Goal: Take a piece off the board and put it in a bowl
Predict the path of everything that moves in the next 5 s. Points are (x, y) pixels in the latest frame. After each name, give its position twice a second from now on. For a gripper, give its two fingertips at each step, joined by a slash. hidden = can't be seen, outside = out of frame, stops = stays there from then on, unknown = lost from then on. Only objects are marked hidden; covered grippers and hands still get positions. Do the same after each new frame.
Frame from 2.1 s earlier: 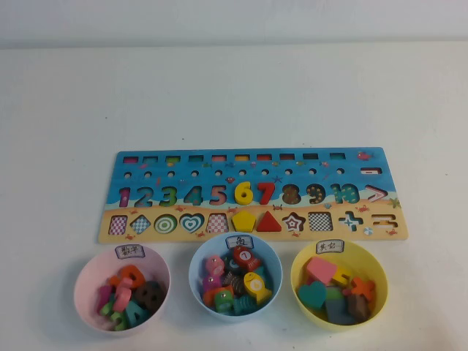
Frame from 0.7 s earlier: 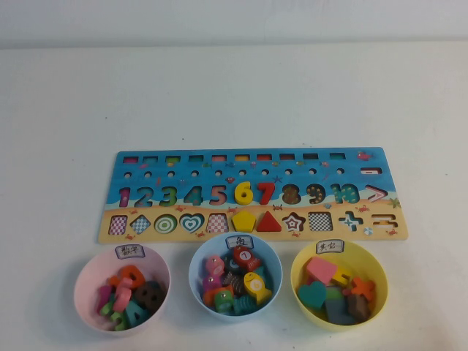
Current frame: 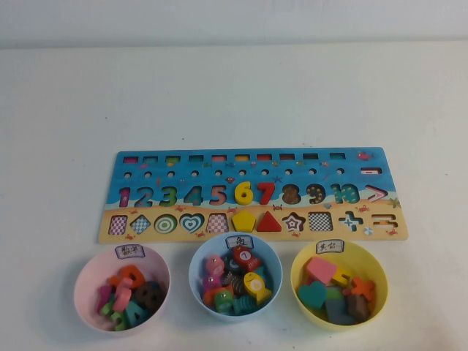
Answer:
robot's left gripper: outside outside (24, 255)/(25, 255) (82, 187)/(82, 187) (174, 172)/(174, 172) (247, 187)/(247, 187) (234, 189)/(259, 194) (221, 187)/(248, 190) (232, 193)/(259, 194) (232, 198)/(258, 200) (232, 199)/(258, 201)

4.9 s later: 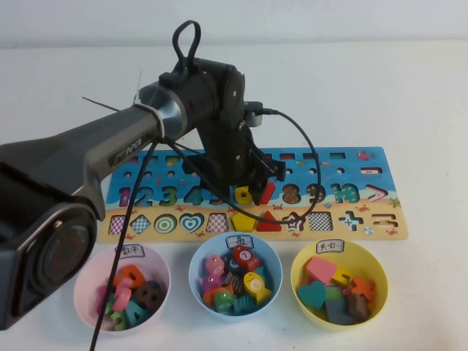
yellow number 6 piece: (244, 193) (244, 193) (244, 193) (244, 193) (242, 191) (239, 185) (228, 166) (182, 214) hidden hidden hidden
robot's left gripper: (232, 199)/(258, 201) (229, 197)/(254, 199) (230, 197)/(254, 200) (236, 197)/(251, 199) (236, 196)/(251, 198) (234, 188)/(250, 190) (222, 165)/(239, 169) (174, 211)/(192, 217) (113, 300)/(133, 306) (104, 294)/(123, 299) (90, 292)/(109, 296)

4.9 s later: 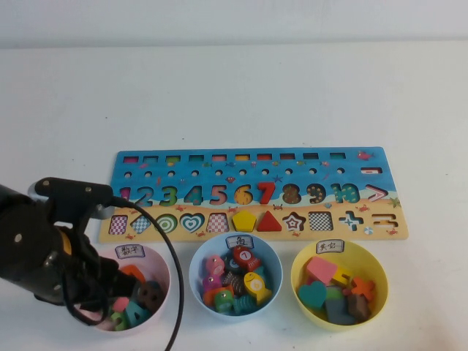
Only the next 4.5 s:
robot's left gripper: (89, 291)/(108, 295) (102, 296)/(120, 300) (104, 294)/(131, 301) (80, 263)/(84, 264) (16, 270)/(17, 270) (10, 292)/(10, 292) outside outside outside outside

